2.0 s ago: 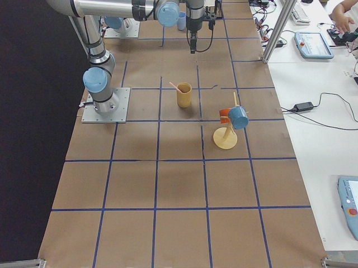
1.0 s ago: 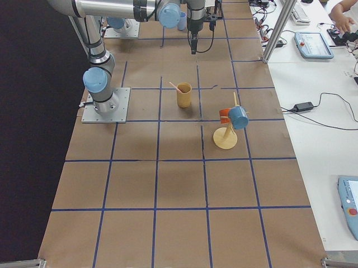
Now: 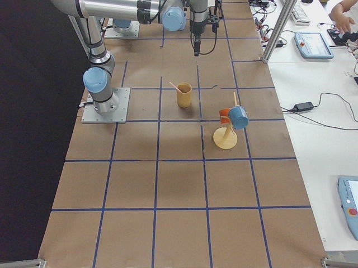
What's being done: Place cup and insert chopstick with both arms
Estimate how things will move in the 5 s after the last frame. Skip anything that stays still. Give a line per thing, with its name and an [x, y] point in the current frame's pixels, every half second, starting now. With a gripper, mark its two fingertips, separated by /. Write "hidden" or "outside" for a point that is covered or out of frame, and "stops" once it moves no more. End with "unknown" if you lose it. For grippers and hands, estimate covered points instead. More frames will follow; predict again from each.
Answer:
light blue cup: [181, 21] [181, 21] [182, 21] [185, 20] hidden hidden [197, 51] stops
robot's left gripper: [184, 4]/[185, 10] [182, 9]/[183, 15] [182, 12]/[182, 15] [184, 12]/[184, 12] [189, 15]/[190, 15] [195, 29]/[195, 29] [196, 40]/[196, 40] [195, 44]/[196, 45] [197, 36]/[199, 41] [199, 13]/[201, 19] outside/[196, 1]
robot's right gripper: [197, 44]/[196, 56] [197, 44]/[197, 55] [198, 44]/[198, 55] [199, 44]/[198, 56] [199, 45]/[199, 56] [193, 50]/[198, 61] [181, 65]/[188, 76] [173, 72]/[181, 83] [170, 76]/[177, 86] [169, 79]/[176, 89] [170, 83]/[175, 91]

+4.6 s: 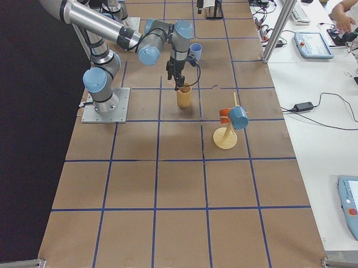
pink chopstick: [178, 90] [179, 90] [179, 90] [181, 87] [183, 82] [186, 73] [189, 60] [192, 49] [195, 39] [193, 37] [191, 35]
robot's left gripper: [199, 8]/[200, 14] outside outside outside stops
robot's right gripper: [169, 80]/[176, 90] [171, 84]/[175, 91] [173, 87]/[174, 88] [175, 85]/[176, 86] [177, 78]/[178, 79] [177, 65]/[178, 66] [183, 56]/[183, 57] [186, 42]/[186, 43] [190, 36]/[191, 37] [189, 33]/[190, 33] [185, 32]/[186, 33]

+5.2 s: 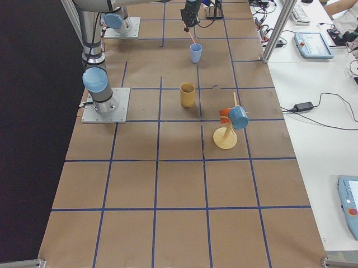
pink chopstick: [190, 35] [189, 38] [187, 41] [189, 44] [191, 47] stops
robot's right gripper: [184, 33]/[185, 34] [181, 34]/[182, 35] [182, 35]/[183, 36] [186, 38]/[187, 39] [186, 40]/[188, 41] [187, 33]/[195, 40] [197, 30]/[204, 39] [186, 26]/[190, 36] [177, 37]/[178, 48] [181, 39]/[183, 51] [187, 36]/[187, 48]

